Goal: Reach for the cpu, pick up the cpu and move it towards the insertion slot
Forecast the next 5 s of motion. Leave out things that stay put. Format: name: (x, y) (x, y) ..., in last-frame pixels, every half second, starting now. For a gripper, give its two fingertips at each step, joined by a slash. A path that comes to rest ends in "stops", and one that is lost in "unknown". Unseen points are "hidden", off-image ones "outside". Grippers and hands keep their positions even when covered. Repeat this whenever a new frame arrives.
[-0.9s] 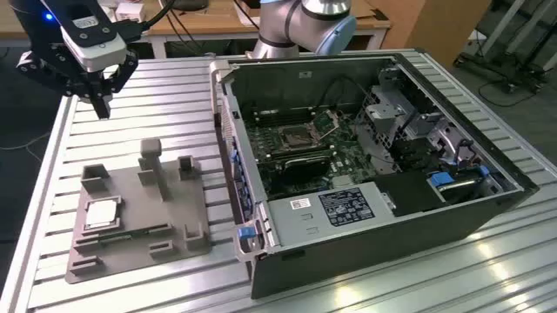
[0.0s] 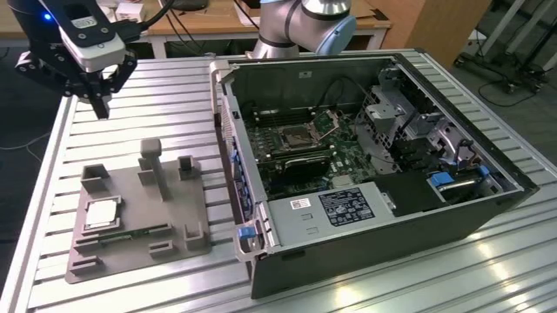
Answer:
black robot gripper: (100, 118)/(106, 117) (99, 118)/(105, 117) (99, 118)/(105, 117) (98, 118)/(104, 118) (96, 119)/(102, 118) (95, 119)/(101, 118) (94, 119)/(100, 118) (91, 119)/(97, 118) (87, 120)/(93, 119) stops

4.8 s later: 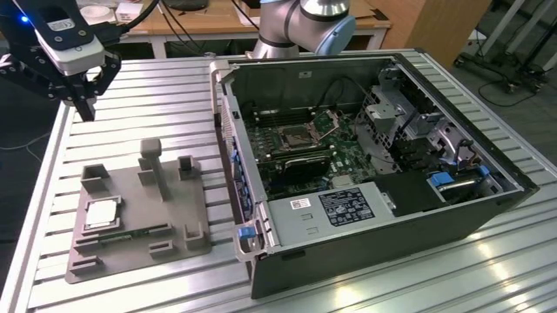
black robot gripper: (85, 120)/(91, 119) (86, 121)/(92, 120) (86, 122)/(92, 122) (87, 124)/(93, 123) (87, 126)/(93, 125) (87, 127)/(93, 126) (88, 128)/(94, 127) (84, 135)/(91, 134) (81, 143)/(87, 142) (79, 145)/(86, 144) (78, 147)/(84, 146)

